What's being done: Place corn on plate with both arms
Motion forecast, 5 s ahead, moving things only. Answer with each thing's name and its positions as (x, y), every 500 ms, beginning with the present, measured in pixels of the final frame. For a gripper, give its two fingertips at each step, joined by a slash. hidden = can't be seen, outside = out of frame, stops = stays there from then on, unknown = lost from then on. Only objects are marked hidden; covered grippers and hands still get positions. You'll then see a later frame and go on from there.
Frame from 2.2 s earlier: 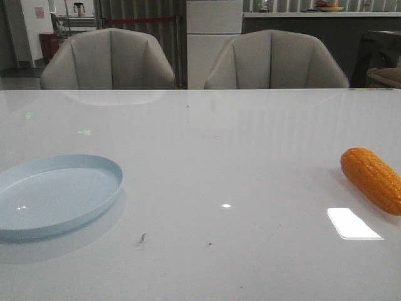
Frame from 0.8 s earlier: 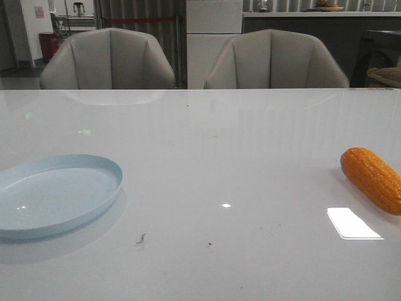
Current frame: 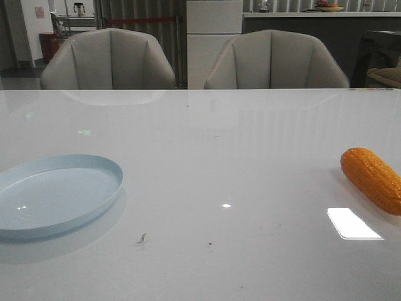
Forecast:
light blue plate: (49, 196) (49, 196) (49, 196) (49, 196) (49, 196) (49, 196) (50, 195) (53, 192) (63, 176) (100, 129) (136, 104)
robot's left gripper: outside outside outside outside outside outside/(10, 178) outside/(11, 196) outside outside/(4, 175) (16, 101)/(24, 100) (88, 87)/(95, 85)

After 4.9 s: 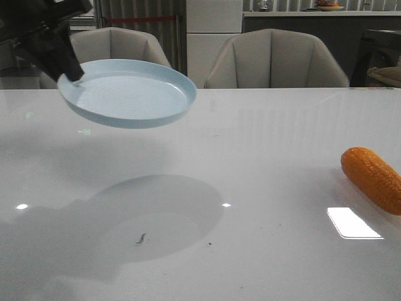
light blue plate: (127, 93) (163, 138) (199, 181) (198, 185) (197, 188) stops
robot's left gripper: (67, 86)/(74, 84) (137, 123)/(144, 121) (142, 167)/(149, 165) (134, 174)/(157, 170) (139, 121)/(161, 118) outside outside outside outside outside outside
robot's right gripper: outside outside outside outside outside outside outside outside outside (373, 77)/outside (366, 148)/outside

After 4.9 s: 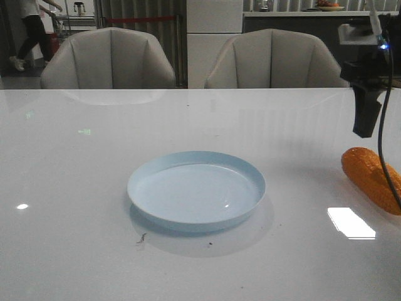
orange corn cob: (377, 181) (377, 181) (378, 181) (380, 181) (357, 159) (297, 107) (241, 111) (212, 161) (208, 175) (205, 179) (204, 180)
robot's right gripper: (368, 139)/outside (357, 167)/(397, 167) (352, 179)/(391, 180) (354, 184)/(386, 184) (352, 175)/(383, 176) (288, 84)/(315, 83) (201, 111)/(228, 109) (178, 169)/(205, 165) (176, 179)/(206, 174) (175, 146)/(207, 143) outside

